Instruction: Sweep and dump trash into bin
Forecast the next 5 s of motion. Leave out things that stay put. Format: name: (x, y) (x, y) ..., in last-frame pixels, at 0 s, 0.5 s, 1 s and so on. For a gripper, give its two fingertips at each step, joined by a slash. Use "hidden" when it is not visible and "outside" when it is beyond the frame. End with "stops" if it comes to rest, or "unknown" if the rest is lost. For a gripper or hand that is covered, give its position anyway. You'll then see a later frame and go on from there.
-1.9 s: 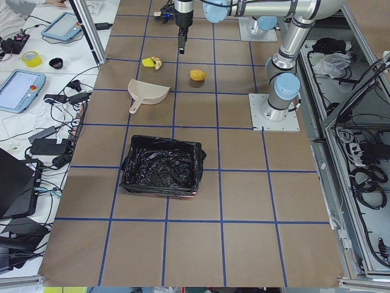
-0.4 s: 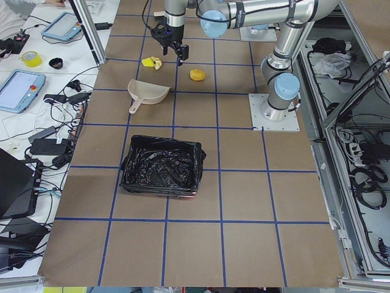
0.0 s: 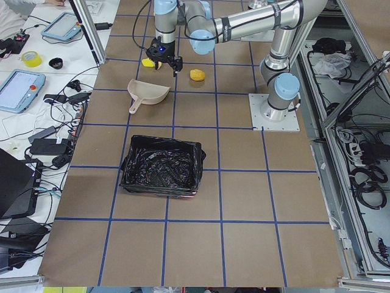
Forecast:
beige dustpan: (147, 94) (147, 94) (147, 94) (147, 94) (146, 94) (144, 94) (144, 88) (144, 84) (143, 81) stops
beige hand brush: hidden (170, 13) (170, 13) (170, 13) (170, 13) (169, 12) (165, 28) (162, 40) (160, 47) (159, 51) hidden
pale curved food scrap: (157, 62) hidden hidden hidden hidden hidden hidden hidden hidden hidden (156, 77)
robot's left gripper: (174, 77)/(157, 70) (155, 92)/(138, 86) (145, 99)/(128, 95) (145, 105)/(128, 101) (145, 107)/(129, 104) (141, 108)/(133, 107) (139, 107)/(133, 106) (140, 95)/(134, 94) (141, 93)/(135, 92) stops
robot's right gripper: outside (188, 3)/outside (188, 10)/(186, 4) (187, 11)/(186, 7) (187, 10)/(186, 9) (187, 10)/(187, 8) (185, 26)/(185, 24) (179, 43)/(180, 40) (181, 59)/(182, 57) (182, 66)/(182, 64) (188, 55)/(188, 53)

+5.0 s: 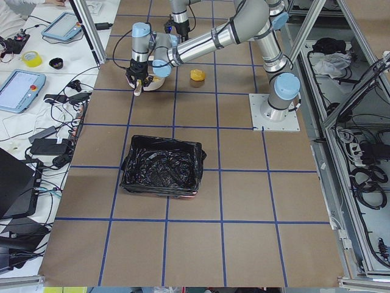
beige dustpan: (144, 80) (155, 85) (165, 90) (175, 92) (183, 92) (183, 92) (184, 92) (186, 88) (181, 81) (169, 72) (168, 88)
beige hand brush: hidden hidden (207, 48) (207, 56) (206, 67) (203, 76) (201, 77) (198, 67) (192, 49) (182, 29) (176, 20)
pale curved food scrap: (155, 77) (164, 82) (172, 87) (181, 88) (190, 89) (190, 89) (191, 89) (193, 86) (189, 79) (177, 70) (176, 86)
orange-yellow potato-like lump: (197, 75) (197, 75) (197, 75) (197, 75) (196, 76) (189, 82) (188, 83) (190, 80) (185, 72) (172, 62) (170, 77)
robot's left gripper: (142, 92)/(136, 91) (143, 95)/(137, 93) (158, 103)/(152, 102) (173, 104)/(167, 102) (180, 106)/(174, 105) (180, 106)/(174, 105) (180, 106)/(175, 104) (184, 103)/(178, 102) (182, 96)/(176, 95) (166, 88)/(159, 87) (160, 101)/(153, 99)
robot's right gripper: (187, 56)/(188, 53) (207, 42)/(208, 39) (223, 51)/(226, 48) (227, 69)/(230, 66) (223, 76)/(226, 74) (223, 77)/(224, 75) (221, 76)/(221, 74) (217, 67)/(217, 64) (212, 47)/(212, 44) (197, 29)/(197, 26) (189, 13)/(190, 10)

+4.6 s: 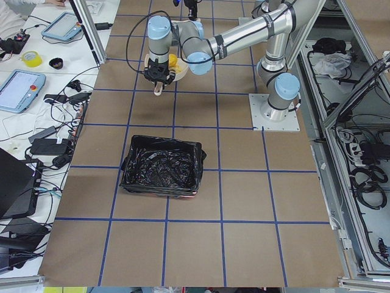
beige dustpan: (167, 71) (168, 90) (168, 110) (165, 132) (156, 156) (148, 164) (142, 163) (137, 158) (132, 153) (131, 151) (130, 149)
beige hand brush: (180, 26) (175, 19) (170, 13) stops
yellow-green sponge: hidden hidden hidden hidden hidden hidden hidden hidden (135, 145) (141, 150) (147, 156)
pale curved food scrap: (175, 68) (176, 89) (176, 110) (173, 133) (166, 157) (155, 168) (151, 167) (158, 169) (170, 174) (173, 177) (174, 181)
orange-yellow potato-like lump: (170, 60) (170, 80) (169, 99) (165, 121) (158, 145) (152, 155) (173, 159) (183, 164) (181, 170) stops
robot's left gripper: (164, 88)/(157, 87) (160, 104)/(153, 103) (159, 132)/(151, 129) (149, 157)/(141, 153) (137, 178)/(130, 173) (123, 187)/(117, 181) (110, 172)/(106, 164) (106, 165)/(104, 157) (102, 147)/(103, 138) (101, 130)/(104, 121) (107, 125)/(111, 118)
robot's right gripper: (195, 26)/(196, 23) (188, 11)/(189, 8) (185, 9)/(185, 7) (186, 11)/(186, 9) (186, 11)/(186, 9) (185, 9)/(185, 2) outside outside outside outside outside

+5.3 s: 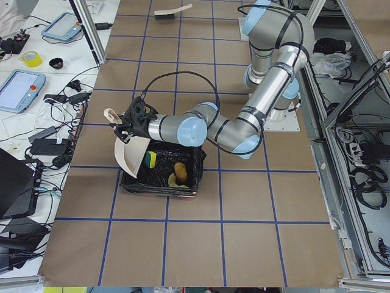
beige dustpan: (129, 148) (137, 141) (145, 116) (151, 94) stops
robot's left gripper: (111, 125)/(116, 117) (114, 123)/(117, 114) (119, 109)/(117, 102) (131, 96)/(125, 92) (143, 95)/(137, 93) (143, 105)/(137, 103) (144, 107)/(137, 106) (144, 105)/(138, 104) (145, 104)/(139, 103) stops

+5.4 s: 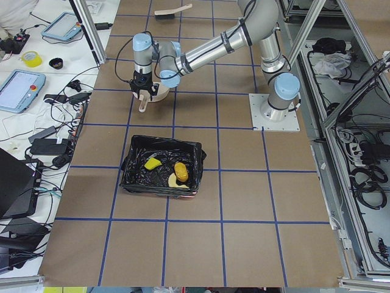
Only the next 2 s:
robot's left gripper: (151, 100)/(140, 99) (148, 85)/(138, 78) (151, 71)/(146, 59) (166, 52)/(165, 41) (171, 49)/(173, 38)

